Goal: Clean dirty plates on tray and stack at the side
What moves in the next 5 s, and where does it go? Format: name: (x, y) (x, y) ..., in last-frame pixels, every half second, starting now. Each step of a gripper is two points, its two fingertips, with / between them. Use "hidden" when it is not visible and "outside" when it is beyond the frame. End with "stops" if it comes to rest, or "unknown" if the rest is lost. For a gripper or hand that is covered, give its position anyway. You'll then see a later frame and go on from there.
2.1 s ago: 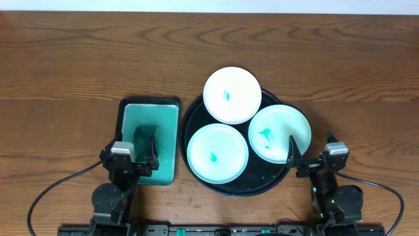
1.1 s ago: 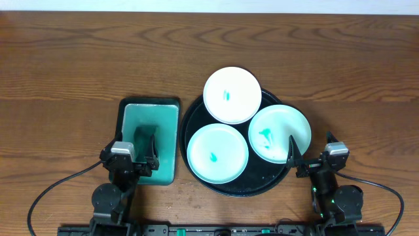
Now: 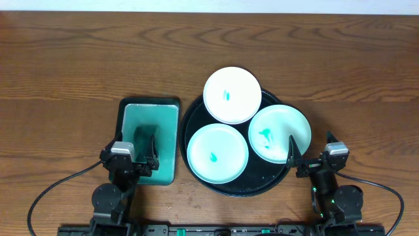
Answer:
robot's left gripper: (122, 133)/(152, 136) (125, 132)/(155, 137) (141, 132)/(169, 144) (132, 123)/(163, 127) (134, 133)/(164, 135) (134, 133)/(164, 136) (129, 136)/(160, 139) (117, 142)/(150, 141) (118, 141)/(147, 134) (136, 142)/(151, 138) (146, 147)/(147, 147)
robot's right gripper: (292, 137)/(326, 133) (292, 136)/(326, 132) (288, 137)/(323, 126) (290, 125)/(326, 119) (262, 128)/(282, 125) (245, 160)/(255, 158) (245, 152)/(251, 151) (244, 147)/(246, 147) stops

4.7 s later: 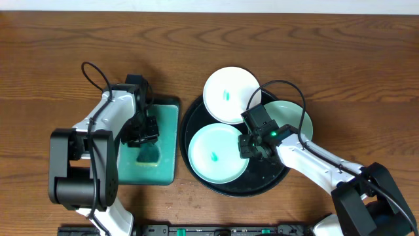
mint plate with large stain: (282, 130) (282, 130) (282, 130) (282, 130) (283, 132) (285, 134) (285, 137) (285, 140) (284, 142) (285, 139) (286, 136)
white plate: (232, 95) (232, 95) (232, 95) (232, 95) (236, 95) (240, 95) (243, 95) (244, 95) (246, 96) (244, 95) (242, 94)
green sponge: (148, 147) (143, 138) (164, 137) (199, 138) (202, 141) (205, 143) (206, 145) (202, 146) (198, 147) (207, 148) (222, 156)
robot's left gripper: (141, 145)/(151, 143) (142, 136)/(144, 135) (140, 129)/(142, 128) (201, 128)/(203, 128) (222, 148)/(224, 148) (192, 146)/(194, 146) (227, 138)/(228, 138) (228, 156)/(230, 155) (190, 149)/(192, 149) (209, 138)/(211, 138) (236, 152)/(238, 152)

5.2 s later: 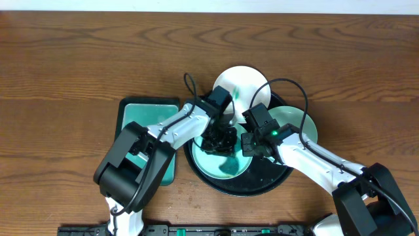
mint plate with small stain: (222, 149) (222, 149) (221, 149) (220, 146) (185, 127) (157, 111) (157, 106) (158, 104) (160, 104) (200, 92) (353, 99)
green sponge: (228, 161) (168, 137) (138, 135) (139, 141) stops
robot's left gripper: (233, 155)/(234, 155) (173, 127)/(175, 126) (131, 135)/(140, 133) (111, 123)/(139, 114) (95, 131)/(126, 121) stops
robot's right gripper: (251, 145)/(251, 145) (251, 145)/(251, 145) (250, 146)/(252, 146) (247, 137)/(247, 137) (205, 95)/(205, 95) (177, 91)/(177, 91) (170, 92)/(170, 92) (174, 90)/(174, 90) (180, 92)/(180, 92) (242, 80)/(242, 80) (387, 121)/(387, 121)

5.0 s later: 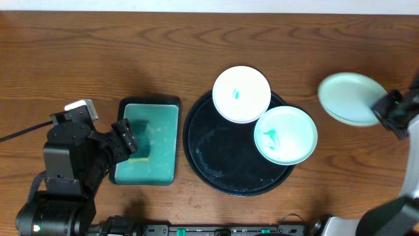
mint plate with small stain: (353, 99) (348, 125) stops
mint plate with large stain: (286, 136) (286, 136) (285, 135) (279, 134) (255, 140) (242, 151) (239, 155) (239, 155) (239, 155) (238, 155) (234, 154)
white plate: (242, 94) (242, 94) (240, 94) (234, 93) (231, 94) (231, 94) (231, 94) (231, 94) (231, 94) (232, 94) (235, 92)
green sponge: (139, 141) (139, 141) (139, 141) (139, 141) (139, 141) (139, 141) (139, 141) (139, 142) (140, 140) (150, 129) (199, 127)
robot's left gripper: (94, 131)/(126, 121) (94, 131)/(126, 121) (94, 131)/(126, 121) (94, 131)/(126, 121) (94, 131)/(126, 121) (94, 130)/(126, 120) (115, 146)/(142, 137) (131, 149)/(142, 145) (141, 147)/(143, 147) (145, 133)/(146, 132) (198, 132)/(200, 132)
robot's right gripper: (387, 121)/(387, 121) (364, 143)/(369, 149) (315, 115)/(338, 128) (307, 139)/(307, 139) (287, 139)/(287, 139) (259, 154)/(269, 154) (259, 132)/(271, 131) (268, 140)/(279, 140) (276, 135)/(288, 136) (261, 148)/(270, 147) (261, 150)/(261, 150)

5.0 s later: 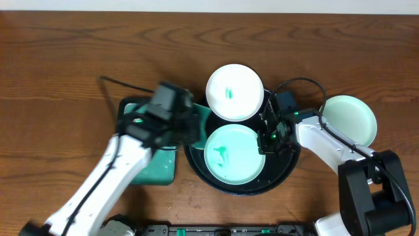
mint plate with large stain: (234, 154) (234, 154) (230, 153) (232, 153) (231, 152) (228, 149) (228, 148) (231, 149) (231, 149) (231, 149) (211, 138)
white plate: (235, 92) (236, 92) (239, 92) (240, 92) (242, 92) (248, 92) stops
green sponge: (199, 127) (227, 147) (211, 146) (240, 149) (233, 158) (210, 144) (222, 141) (246, 155) (191, 137) (154, 138) (141, 140)
robot's left gripper: (198, 132)/(200, 132) (224, 153)/(226, 152) (207, 149)/(208, 149) (244, 153)/(245, 153) (233, 165)/(235, 165) (199, 145)/(201, 145) (224, 141)/(225, 141) (249, 158)/(251, 158) (192, 140)/(194, 140) (136, 139)/(147, 135) (120, 138)/(145, 130)
robot's right gripper: (261, 150)/(261, 150) (261, 150)/(261, 150) (257, 152)/(257, 152) (259, 151)/(259, 151) (259, 151)/(259, 151) (256, 152)/(256, 152) (257, 151)/(257, 151) (259, 150)/(259, 150) (259, 150)/(259, 150) (259, 148)/(259, 148) (257, 120)/(257, 120)

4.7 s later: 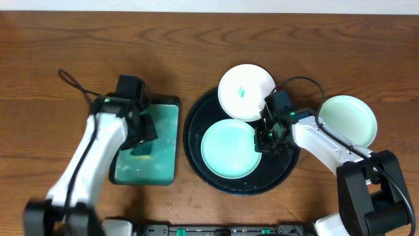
mint plate with large stain: (231, 149) (198, 131) (164, 112) (139, 97) (147, 92) (147, 92) (167, 92) (276, 91) (342, 102) (347, 122) (347, 122)
robot's left gripper: (132, 140)/(150, 135) (111, 139)/(140, 131) (107, 142)/(136, 134) stops
robot's right gripper: (259, 148)/(259, 148) (235, 87)/(235, 87) (178, 94)/(178, 94) (169, 82)/(169, 82) (172, 80)/(172, 80) (172, 80)/(172, 80) (196, 83)/(196, 83) (318, 83)/(318, 83) (385, 142)/(385, 142) (334, 96)/(346, 105) (270, 88)/(288, 88)

